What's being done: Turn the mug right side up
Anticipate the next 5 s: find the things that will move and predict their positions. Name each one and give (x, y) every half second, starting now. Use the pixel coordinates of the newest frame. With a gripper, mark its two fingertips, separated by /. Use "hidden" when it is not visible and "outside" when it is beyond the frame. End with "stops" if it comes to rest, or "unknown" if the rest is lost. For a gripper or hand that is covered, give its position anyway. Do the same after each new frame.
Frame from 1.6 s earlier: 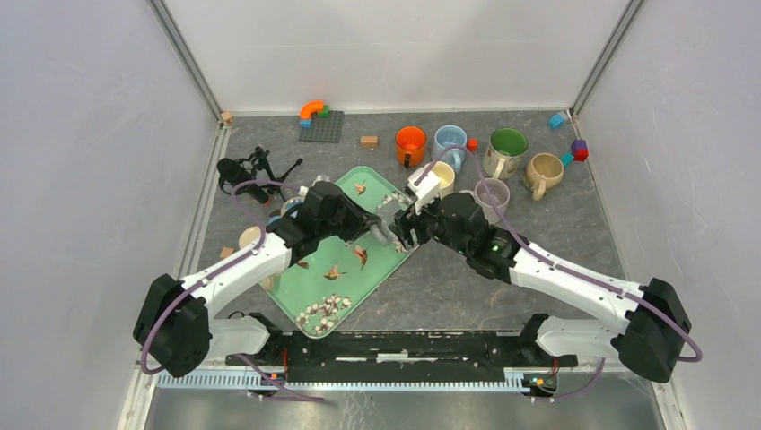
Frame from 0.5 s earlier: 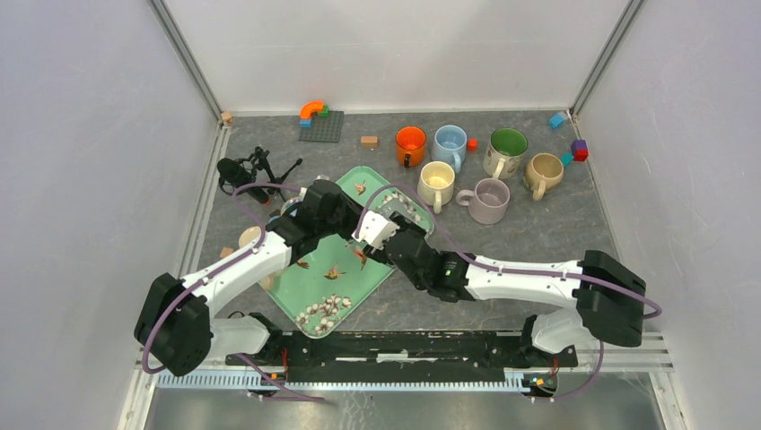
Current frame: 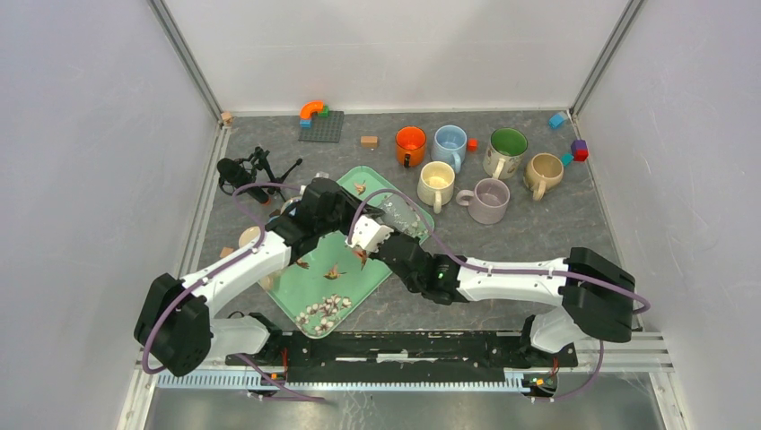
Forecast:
grey mug: (402, 215) (411, 212) (425, 211) hidden (466, 252) (463, 243) (458, 233) (458, 244) (469, 264) (474, 262) (481, 265)
robot's left gripper: (380, 217)/(382, 212) (382, 214)/(391, 198) (372, 198)/(385, 176) (371, 200)/(387, 179) (373, 204)/(390, 185) (370, 219)/(388, 201) (369, 234)/(388, 217) (383, 235)/(398, 221) (406, 243)/(418, 233) stops
robot's right gripper: (389, 229)/(391, 227) (396, 226)/(399, 222) (417, 222)/(421, 218) (445, 234)/(448, 230) (456, 245)/(459, 241) (458, 244)/(462, 241) (445, 225)/(449, 221) (449, 238)/(453, 234) (464, 256)/(468, 252) stops

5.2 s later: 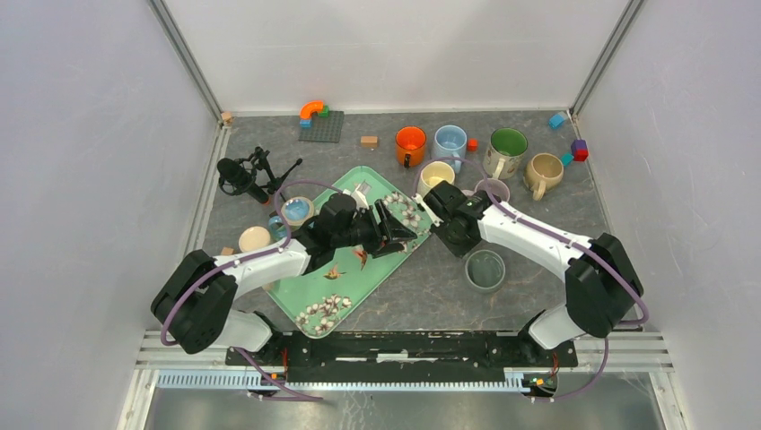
grey mug: (484, 268) (472, 250) (465, 233) stops
robot's left gripper: (404, 246)/(416, 236) (401, 250)/(413, 240) (398, 251)/(411, 241) (396, 251)/(409, 240) (393, 252)/(407, 242) (389, 251)/(406, 241) (367, 236)/(391, 226) (302, 222)/(333, 207) (275, 215)/(305, 198) (280, 208)/(308, 191) (298, 210)/(326, 195)
robot's right gripper: (460, 253)/(465, 250) (449, 233)/(453, 230) (445, 212)/(449, 210) (447, 209)/(451, 207) (449, 208)/(455, 204) (449, 199)/(459, 194) (447, 183)/(480, 169) (436, 194)/(467, 183) stops

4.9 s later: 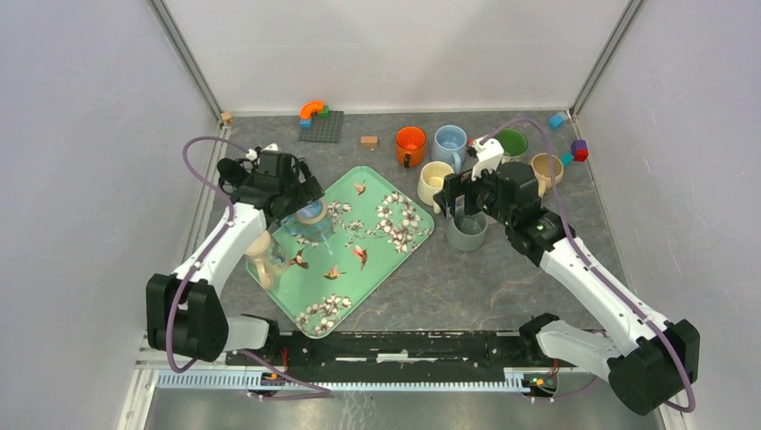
blue butterfly mug: (313, 221) (326, 221) (340, 221) (344, 221) (345, 221) (345, 220) (345, 217) (358, 198) (392, 183) (413, 171) (424, 165)
robot's left gripper: (294, 208)/(322, 193) (328, 221)/(357, 209) (322, 228)/(354, 220) (324, 230)/(350, 230) (337, 234)/(349, 235) (337, 229)/(344, 229) (336, 226)/(343, 226) (350, 210)/(357, 209) (383, 198)/(388, 196) (406, 186)/(411, 184) (416, 183)/(421, 181)
robot's right gripper: (435, 195)/(466, 182) (436, 196)/(466, 182) (438, 197)/(468, 184) (440, 197)/(470, 183) (444, 194)/(475, 182) (439, 200)/(468, 188) (431, 207)/(457, 194) (417, 218)/(436, 209) (410, 219)/(421, 211) (409, 212)/(412, 207) (411, 202)/(407, 204)

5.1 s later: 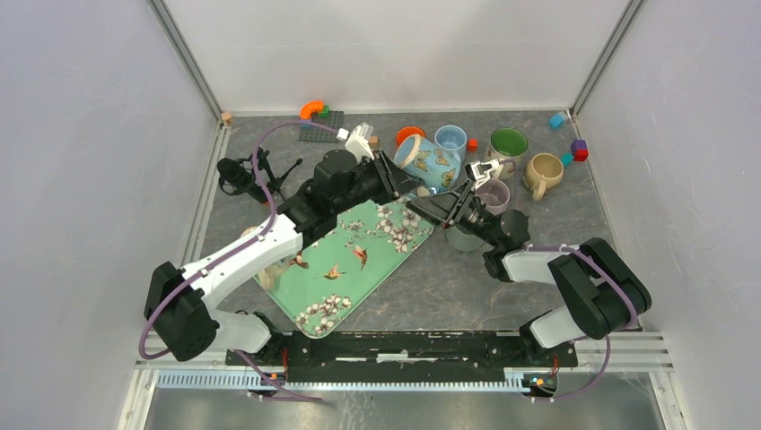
blue butterfly mug: (427, 163) (428, 162) (429, 162) (431, 162) (431, 166) (442, 168) (476, 171) (510, 175) (534, 183) (536, 199) (532, 203)
robot's left gripper: (419, 182)/(423, 181) (420, 186)/(424, 184) (418, 187)/(422, 185) (421, 188)/(425, 186) (414, 192)/(424, 189) (410, 191)/(424, 189) (401, 196)/(420, 197) (393, 201)/(418, 207) (396, 211)/(420, 217) stops
robot's right gripper: (412, 199)/(407, 202) (413, 195)/(409, 198) (413, 196)/(411, 197) (417, 198)/(417, 198) (418, 202)/(420, 200) (427, 204)/(431, 204) (450, 192)/(457, 192) (497, 195)/(505, 196) (528, 212)/(536, 213) (522, 230)/(529, 231) (520, 234)/(527, 236)

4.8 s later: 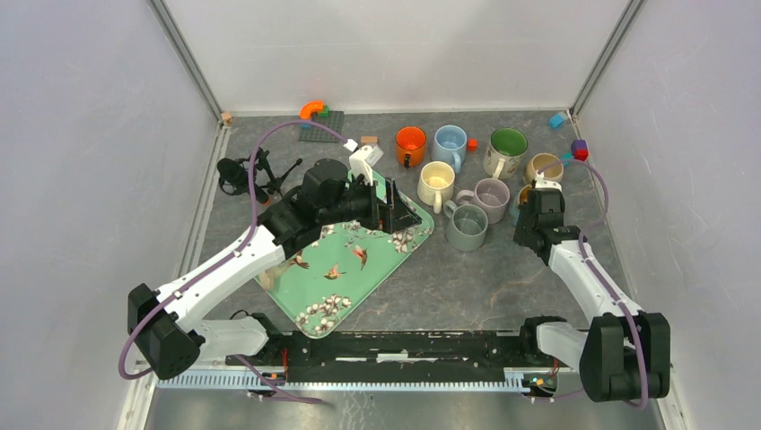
robot's left gripper: (396, 213)/(420, 219) (396, 215)/(420, 222) (395, 217)/(419, 224) (395, 217)/(419, 224) (370, 215)/(398, 220) (291, 238)/(325, 227) (254, 261)/(286, 241) (248, 269)/(276, 246) (266, 263)/(294, 243) (275, 266)/(294, 253) (281, 264)/(286, 260)
robot's right gripper: (520, 234)/(527, 236) (519, 233)/(525, 234) (518, 226)/(525, 227) (515, 212)/(532, 215) (512, 199)/(547, 204) (483, 195)/(517, 194) (454, 200)/(485, 195) (450, 200)/(480, 194) stops

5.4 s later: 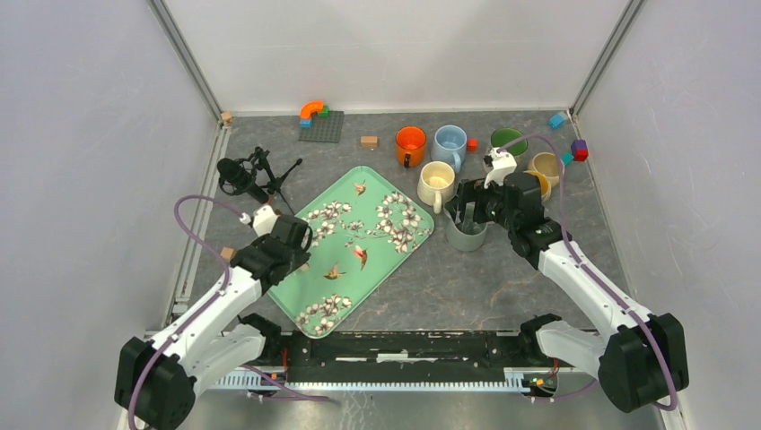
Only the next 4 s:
beige patterned mug: hidden hidden (311, 237) (312, 236) (314, 235) (313, 234) (317, 234) (327, 231) (334, 227)
robot's left gripper: (296, 257)/(301, 253) (323, 244)/(328, 241) (322, 249)/(330, 245) (317, 248)/(327, 243) (317, 249)/(326, 245) (316, 245)/(325, 242) (320, 243)/(326, 240) (336, 225)/(340, 222) (349, 218)/(352, 216)
robot's right gripper: (446, 204)/(475, 198) (446, 203)/(475, 197) (446, 204)/(475, 198) (445, 206)/(473, 200) (442, 210)/(470, 203) (441, 212)/(469, 204) (441, 212)/(468, 204) (435, 213)/(459, 206) (423, 216)/(444, 208)

